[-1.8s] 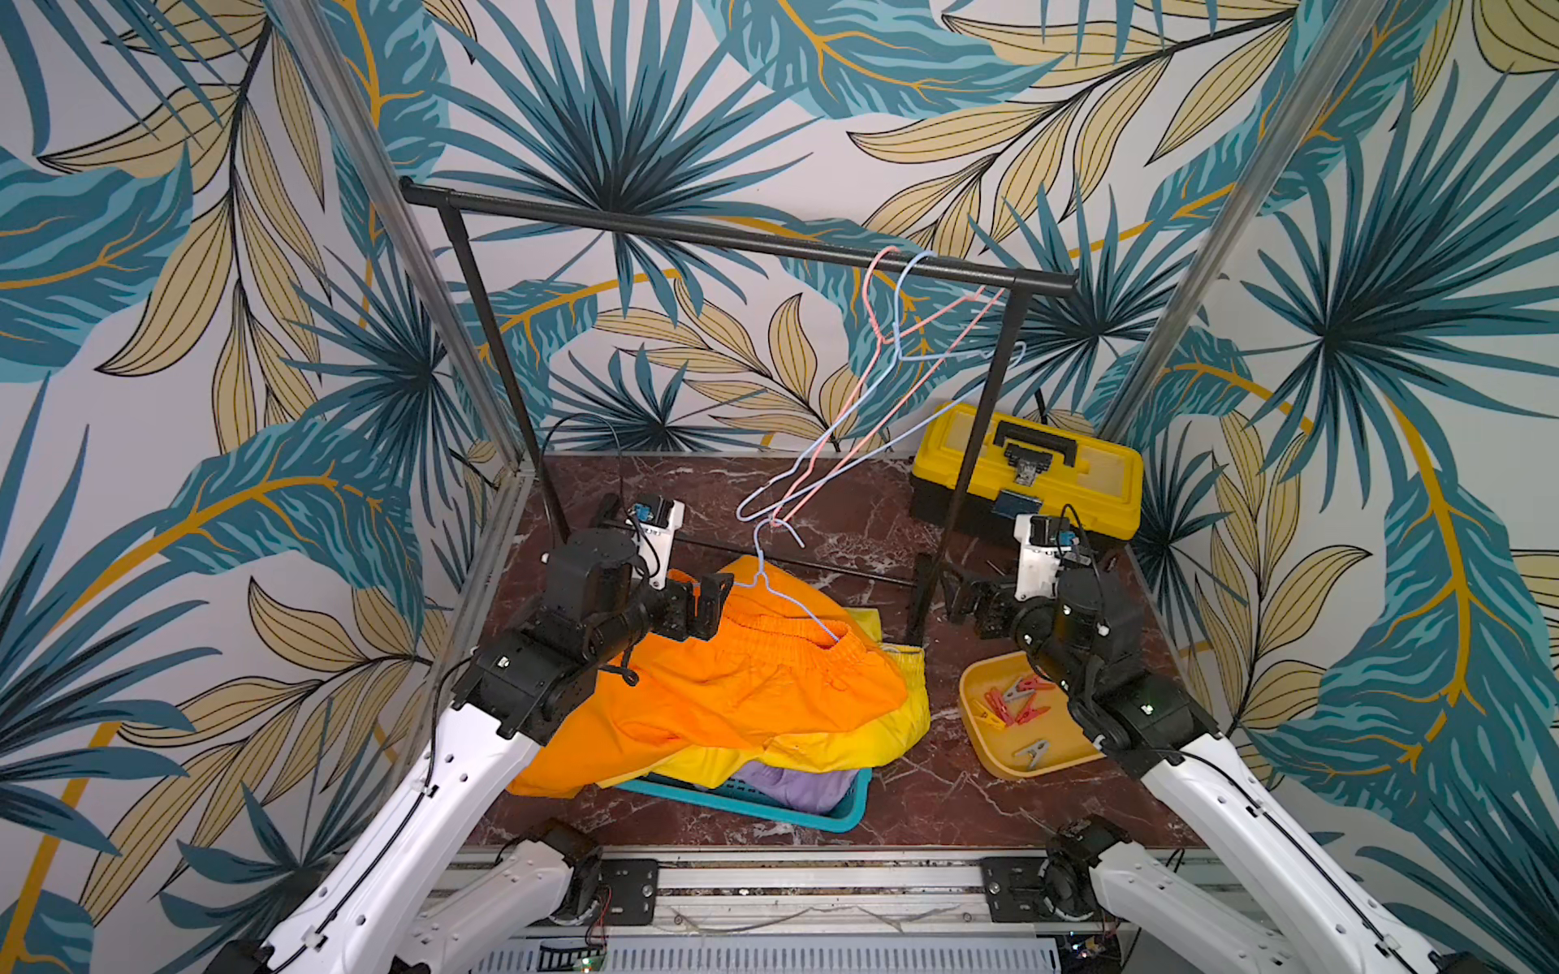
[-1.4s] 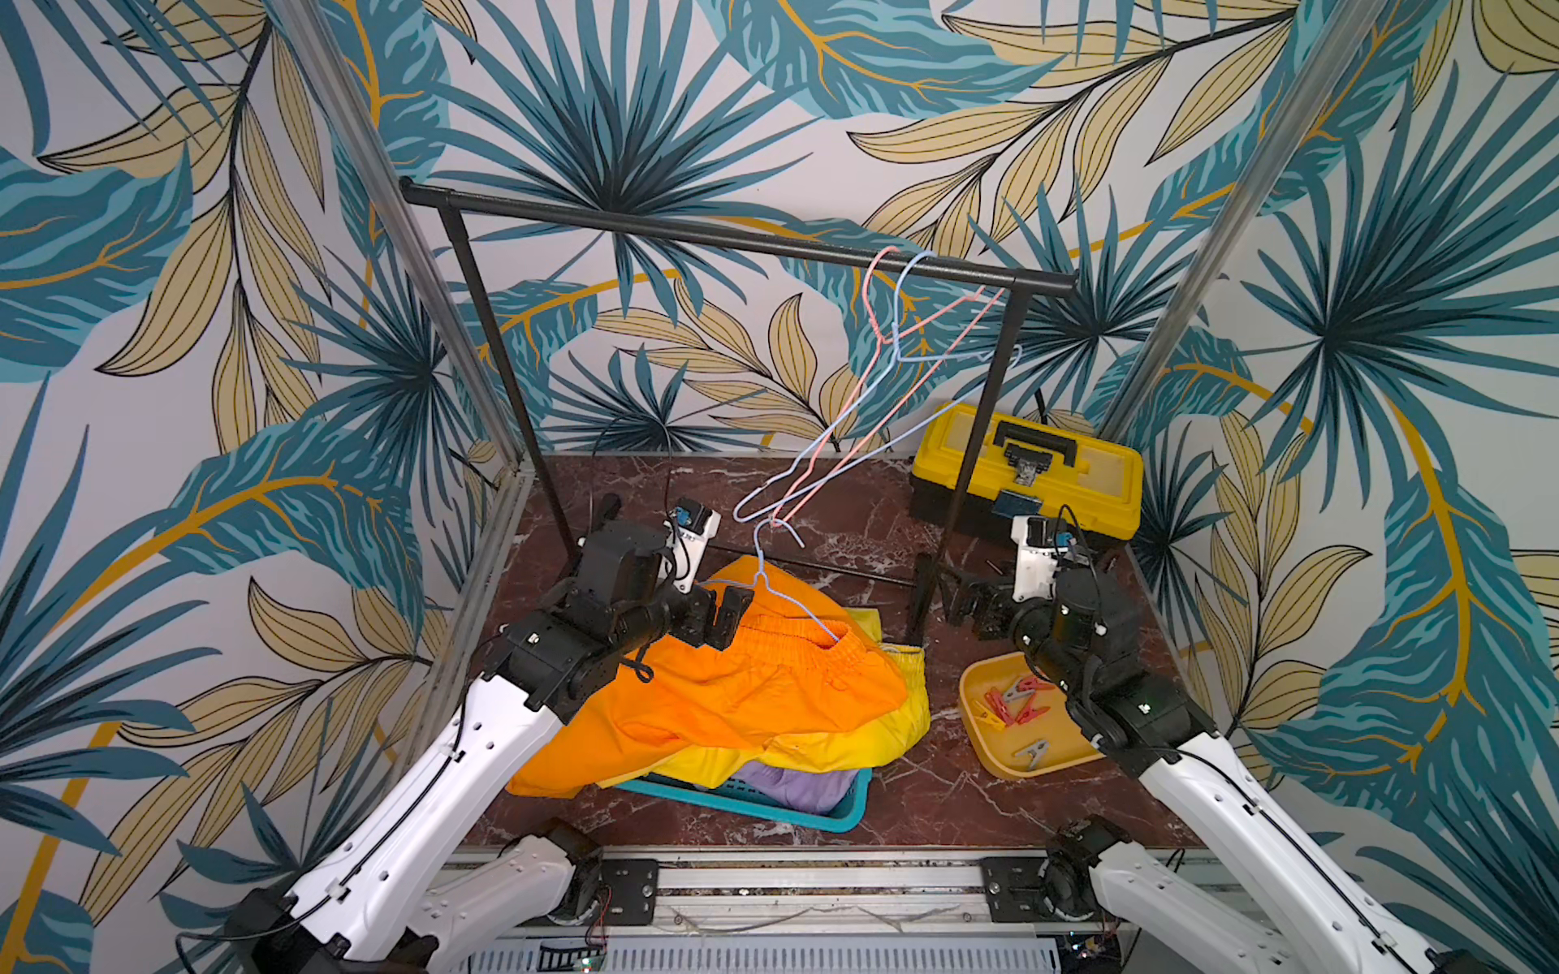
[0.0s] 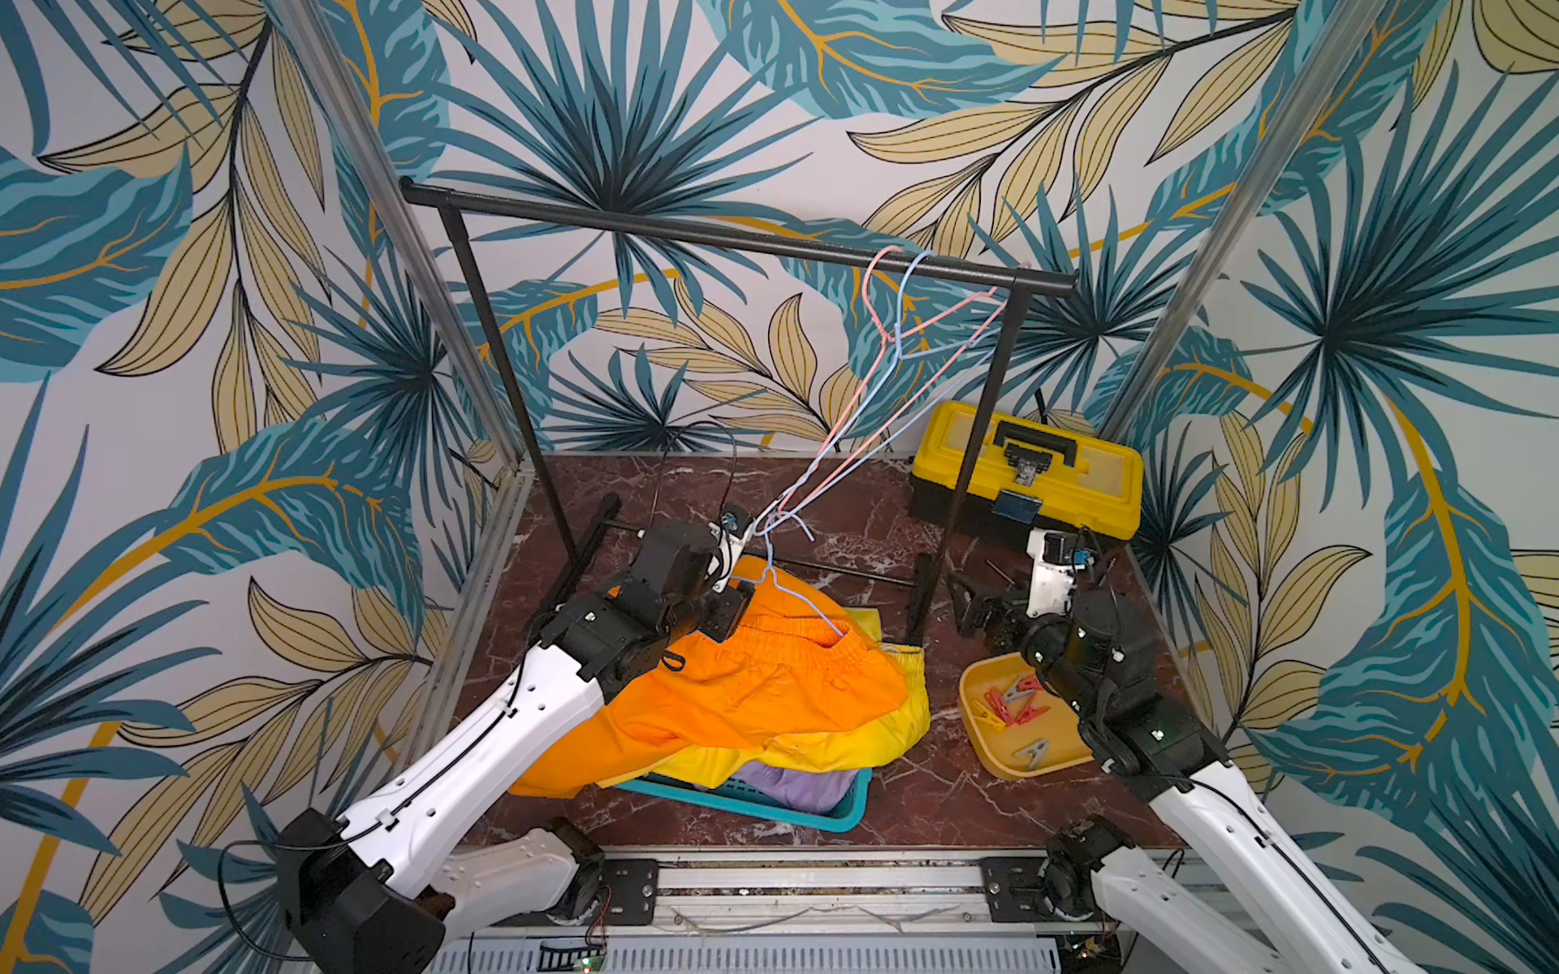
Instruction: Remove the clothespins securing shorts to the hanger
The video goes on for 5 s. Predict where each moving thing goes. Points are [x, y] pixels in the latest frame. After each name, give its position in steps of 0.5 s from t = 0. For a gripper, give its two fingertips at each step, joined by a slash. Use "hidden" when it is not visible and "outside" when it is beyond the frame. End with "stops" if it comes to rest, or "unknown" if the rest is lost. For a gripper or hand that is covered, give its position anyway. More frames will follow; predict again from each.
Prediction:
pale blue wire hanger: [777, 587] [771, 578] [766, 569] [760, 560] [738, 558] [711, 541] [711, 567] [717, 574] [724, 580] [733, 584] [759, 588]
orange shorts: [706, 682] [719, 674] [731, 666] [743, 657] [741, 648] [724, 633] [726, 640] [728, 641] [730, 642] [736, 640] [747, 636]
robot's left gripper: [714, 566]/[750, 589] [727, 565]/[758, 593] [745, 577]/[747, 580] [725, 575]/[728, 577] [708, 582]/[710, 585] [679, 568]/[682, 570] [684, 600]/[687, 602] [692, 604]/[695, 606] [703, 616]/[706, 618] [700, 621]/[702, 623] [692, 631]/[694, 632]
robot's right gripper: [951, 578]/[1012, 571] [957, 581]/[1019, 573] [966, 581]/[1030, 573] [967, 581]/[1032, 573] [969, 581]/[1033, 573] [967, 581]/[1031, 573] [910, 608]/[955, 573] [852, 607]/[890, 578] [816, 556]/[847, 542] [857, 533]/[857, 533] [923, 534]/[924, 534]

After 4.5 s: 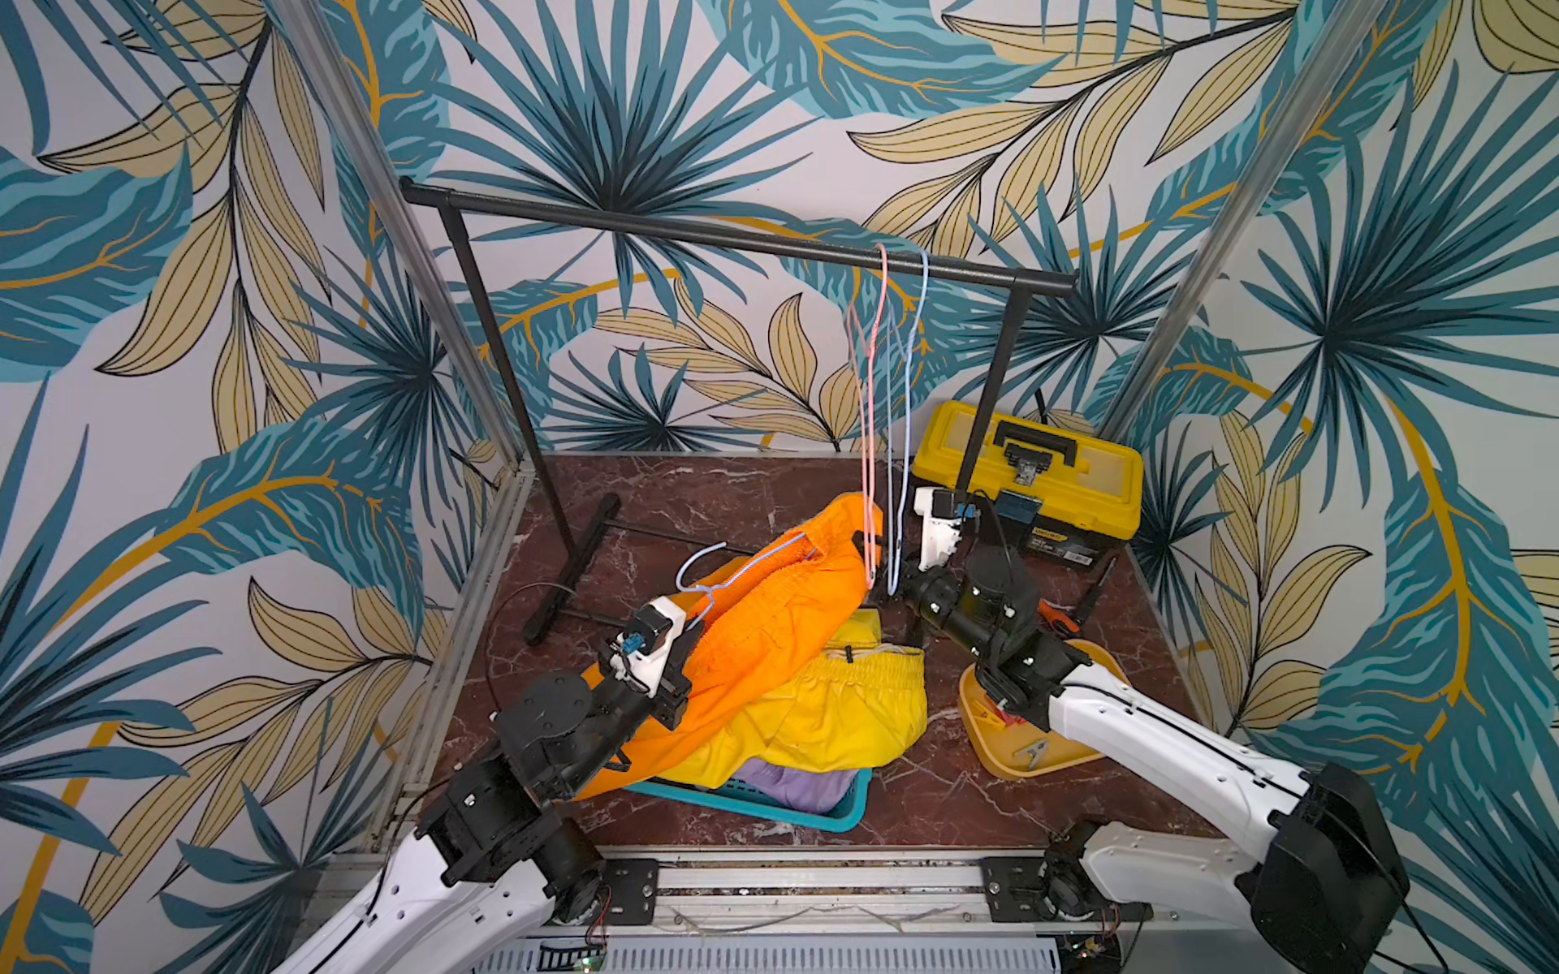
pale blue wire hanger: [733, 584] [759, 588] [784, 593] [785, 587] [730, 562] [669, 514] [631, 473] [647, 452] [662, 430] [669, 424] [674, 422]
orange shorts: [736, 640] [747, 636] [758, 632] [763, 637] [742, 656] [706, 682] [694, 685] [695, 692] stops
robot's left gripper: [700, 621]/[702, 623] [692, 631]/[694, 632] [731, 640]/[734, 642] [725, 655]/[727, 658] [679, 632]/[681, 634] [640, 605]/[643, 607] [579, 573]/[583, 574] [631, 555]/[635, 557] [648, 520]/[652, 522] [621, 494]/[625, 495] [586, 486]/[591, 487]
robot's right gripper: [857, 533]/[857, 533] [923, 534]/[923, 534] [947, 507]/[947, 507] [963, 503]/[963, 503] [890, 542]/[890, 542] [785, 626]/[785, 626] [785, 635]/[788, 634] [765, 655]/[765, 655] [756, 662]/[776, 649] [778, 633]/[838, 601] [844, 614]/[908, 586]

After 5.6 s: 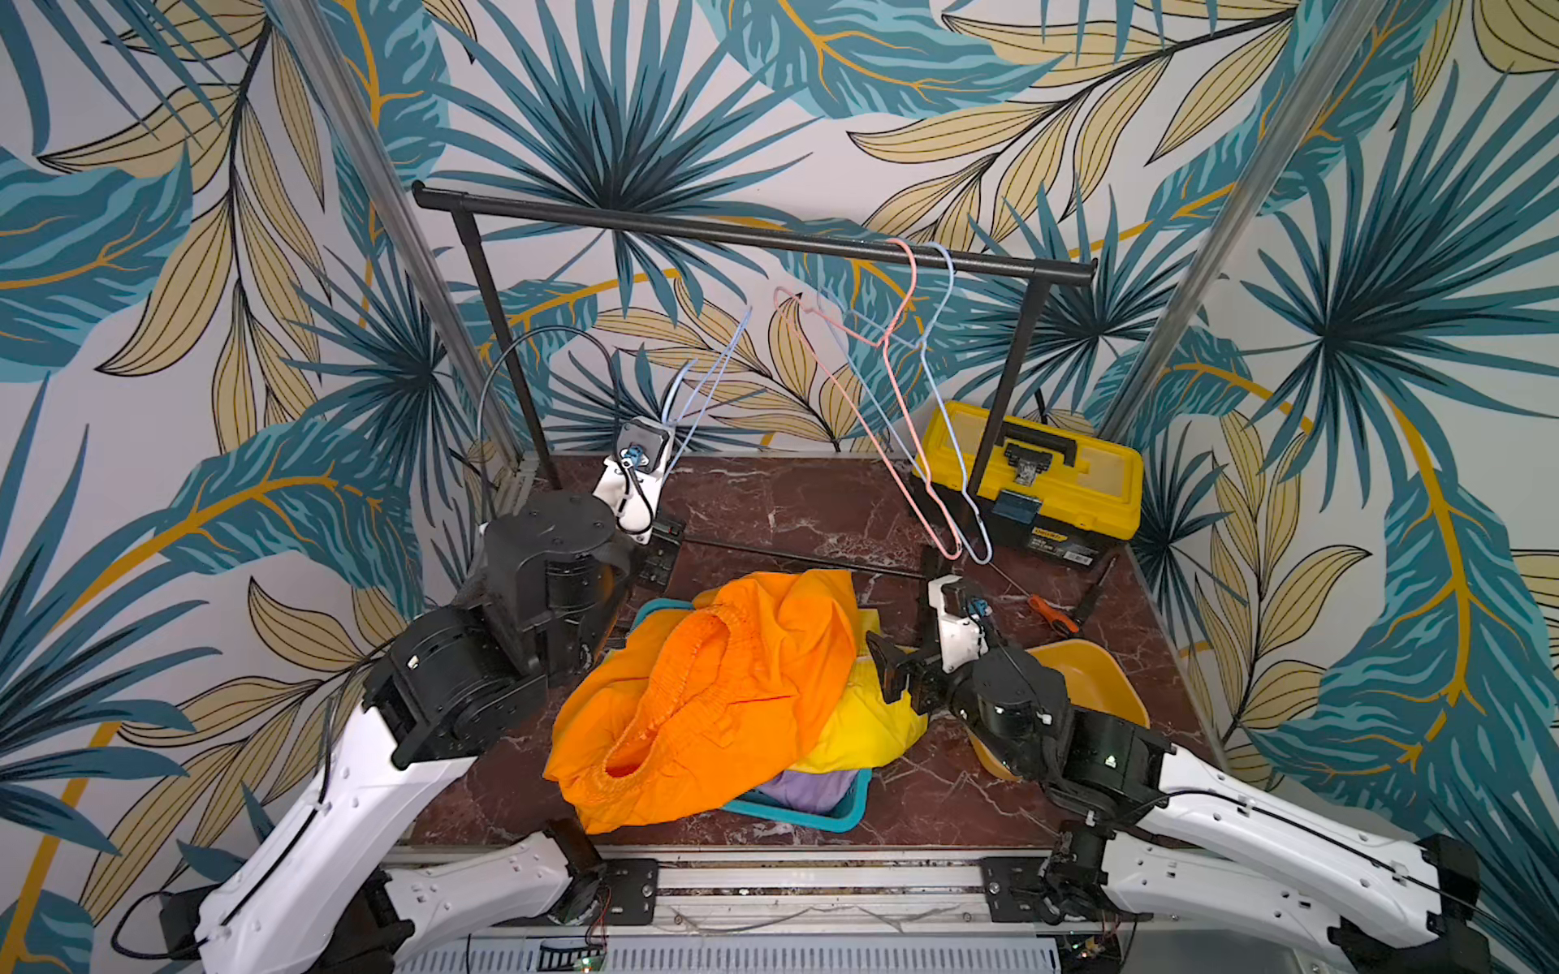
pale blue wire hanger: [680, 419] [659, 351] [666, 331] [670, 321] [682, 329] [676, 342] stops
yellow shorts: [809, 709] [809, 709] [809, 709] [809, 709] [809, 709] [809, 709] [809, 709] [809, 709] [812, 704] [810, 697] [784, 687]
robot's left gripper: [652, 479]/[655, 481] [633, 384]/[637, 385] [661, 347]/[664, 348] [661, 323]/[665, 324] [655, 332]/[688, 341] [584, 380]/[671, 404] [573, 517]/[654, 534] [614, 587]/[683, 598] [644, 646]/[707, 652] [661, 669]/[722, 675] [671, 677]/[730, 681]
robot's right gripper: [869, 636]/[934, 608] [870, 640]/[935, 613] [866, 644]/[929, 617] [851, 648]/[913, 621] [861, 640]/[925, 614] [869, 643]/[933, 621] [890, 680]/[949, 671] [864, 684]/[913, 674] [874, 674]/[895, 668] [864, 634]/[867, 633] [758, 664]/[760, 662]

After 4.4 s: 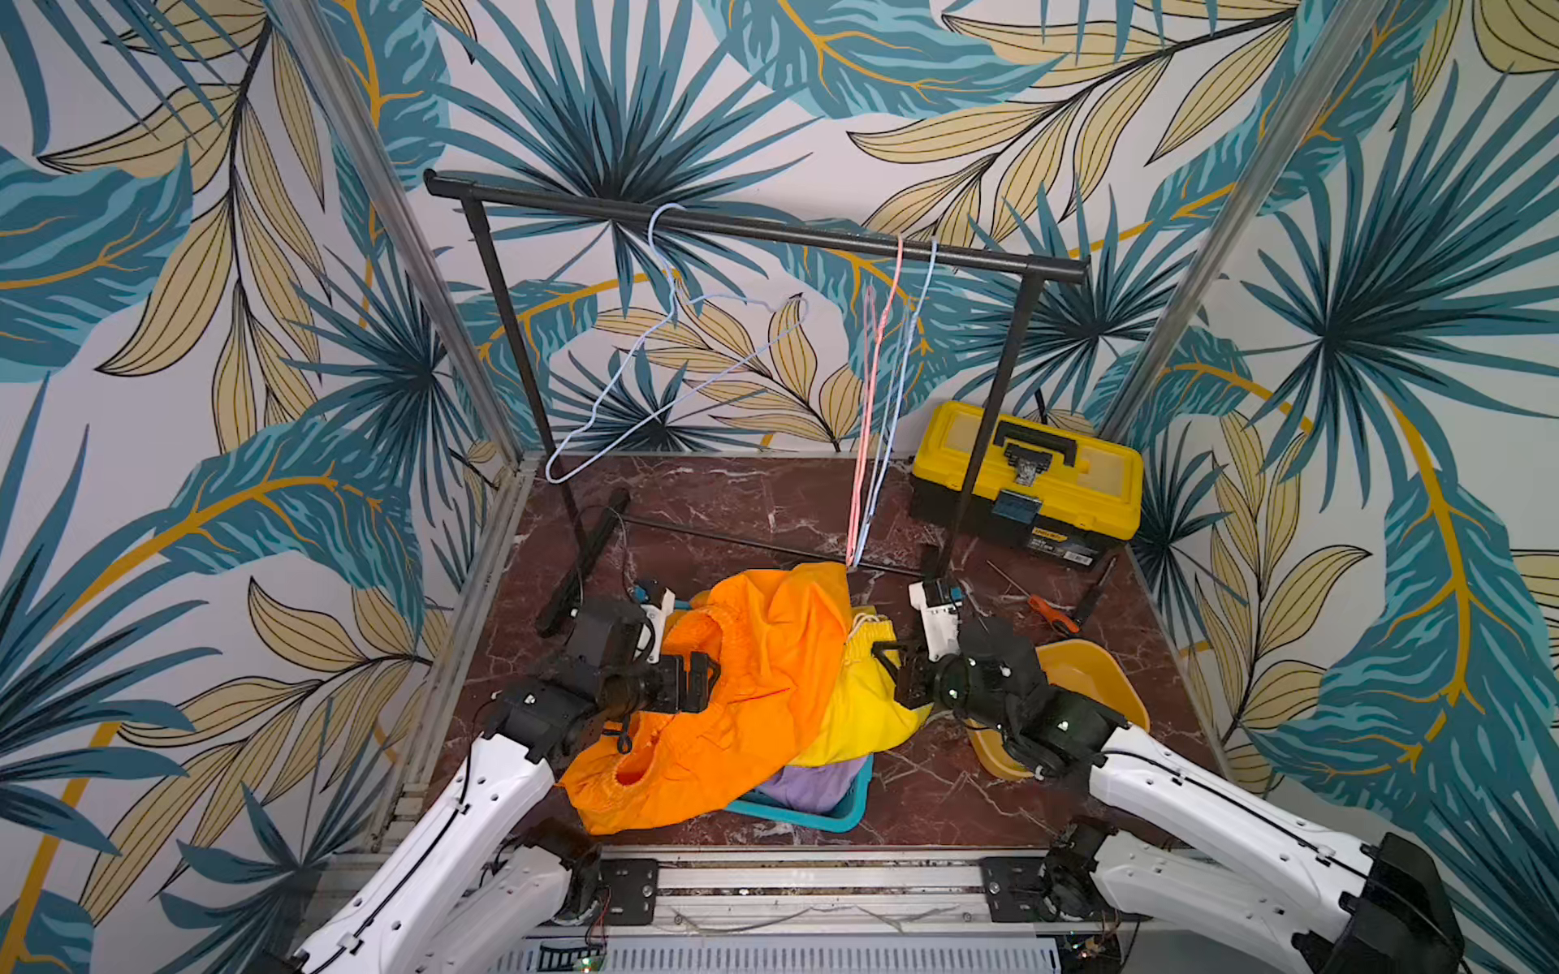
orange shorts: [714, 692] [697, 696] [689, 701] [686, 698] [684, 694] [683, 689] [681, 684] stops
yellow shorts: [816, 699] [784, 689] [784, 679] [780, 676] [778, 673] [779, 669] [783, 667] stops
robot's left gripper: [657, 665]/[718, 671] [668, 677]/[728, 681] [664, 679]/[724, 681] [641, 633]/[705, 636] [612, 647]/[680, 648] [605, 652]/[674, 650] [571, 634]/[647, 626] [529, 618]/[609, 601] [533, 618]/[611, 602] [540, 620]/[617, 606] [548, 620]/[624, 608]
robot's right gripper: [874, 646]/[877, 645] [775, 652]/[777, 650] [734, 684]/[736, 683] [733, 686]/[736, 685] [725, 682]/[728, 681] [722, 674]/[737, 669] [746, 659]/[779, 646] [697, 741]/[730, 697] [660, 788]/[686, 732] [646, 778]/[667, 729] [652, 742]/[652, 741]

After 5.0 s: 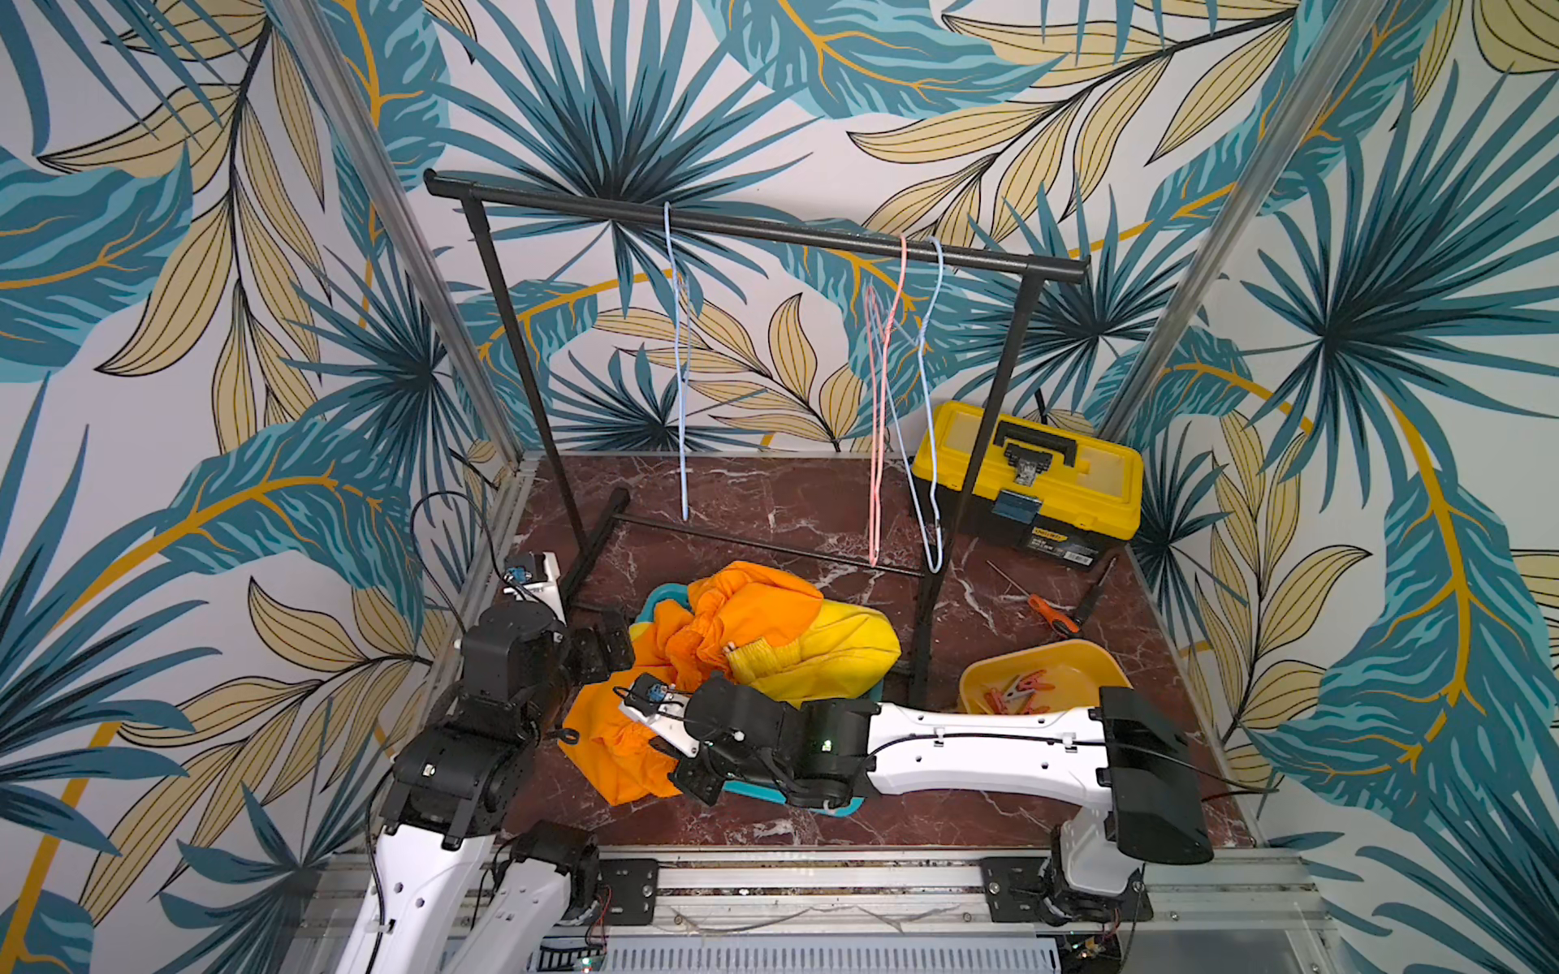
pale blue wire hanger: [682, 356] [697, 356] [711, 356] [716, 353] [712, 354] [709, 356] stops
orange shorts: [675, 677] [685, 679] [687, 674] [697, 674] stops
robot's left gripper: [548, 620]/[624, 608] [550, 619]/[625, 607] [592, 626]/[660, 616] [659, 641]/[721, 639] [712, 644]/[768, 647] [727, 650]/[787, 660] [714, 622]/[777, 637] [619, 595]/[693, 605] [544, 618]/[606, 590] [554, 601]/[614, 583] [572, 589]/[632, 584]
robot's right gripper: [652, 742]/[652, 741] [764, 635]/[765, 635] [796, 637]/[797, 636] [784, 655]/[794, 651] [780, 652]/[837, 632] [837, 639]/[899, 621] [890, 644]/[956, 630] [940, 642]/[1010, 635] [997, 637]/[1074, 642] [990, 633]/[1063, 636] [987, 628]/[1057, 634]

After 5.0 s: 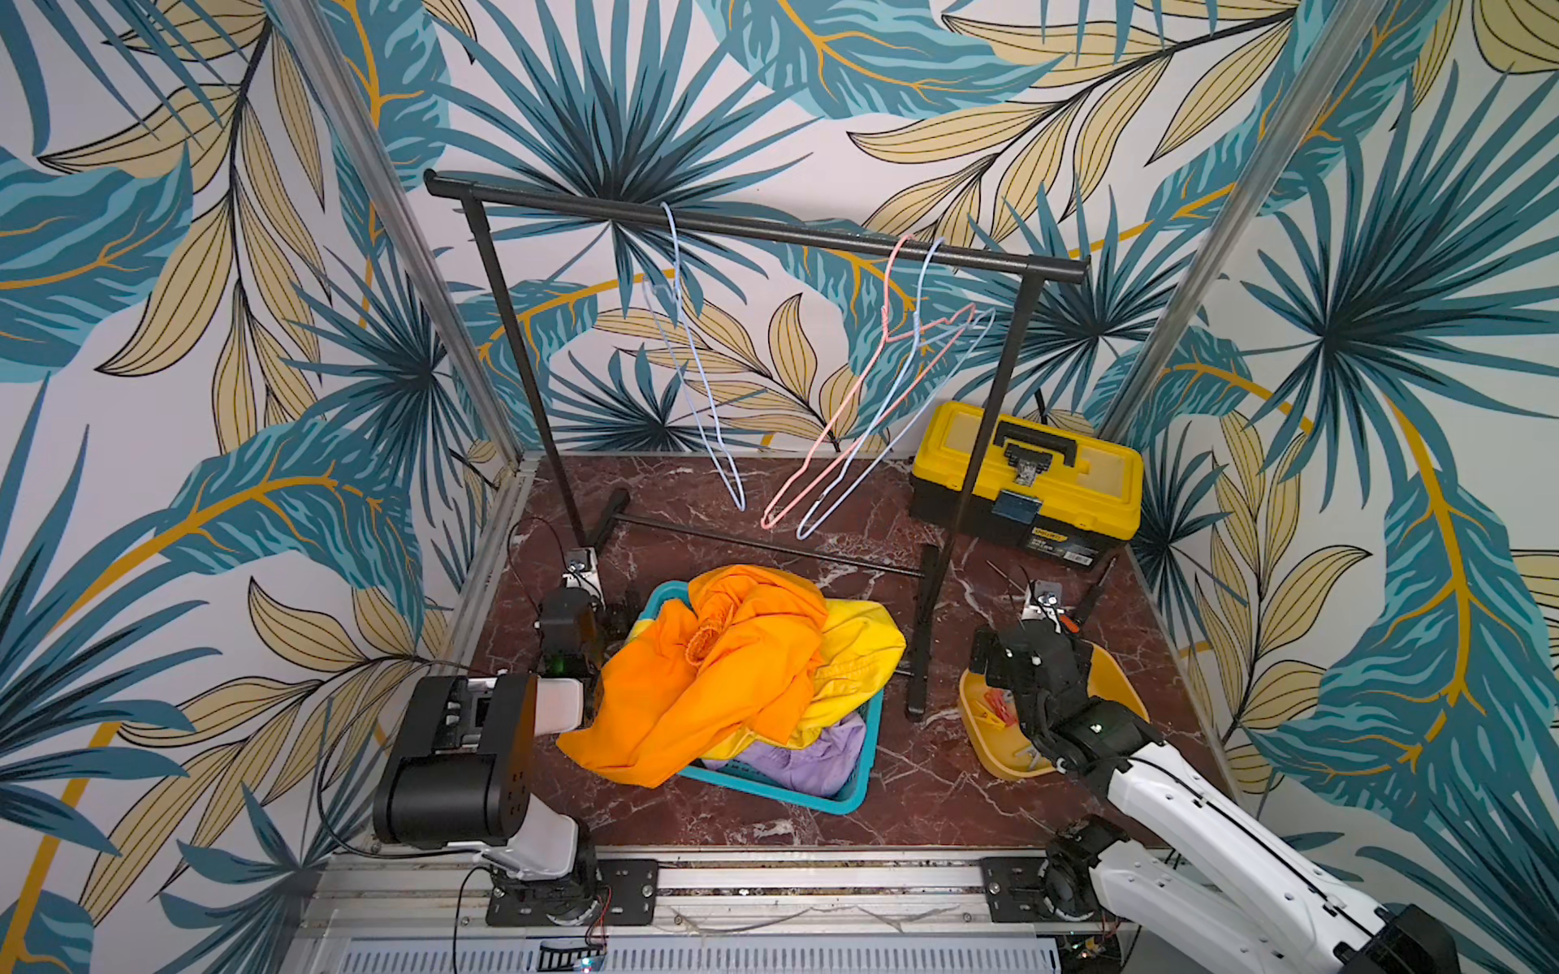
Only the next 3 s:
pale blue wire hanger: [697, 356] [689, 356] [679, 355] [672, 352] stops
robot's right gripper: [986, 628]/[1057, 634] [1010, 611]/[1078, 620] [1022, 584]/[1087, 600] [1015, 577]/[1079, 590] [1001, 579]/[1063, 587] stops

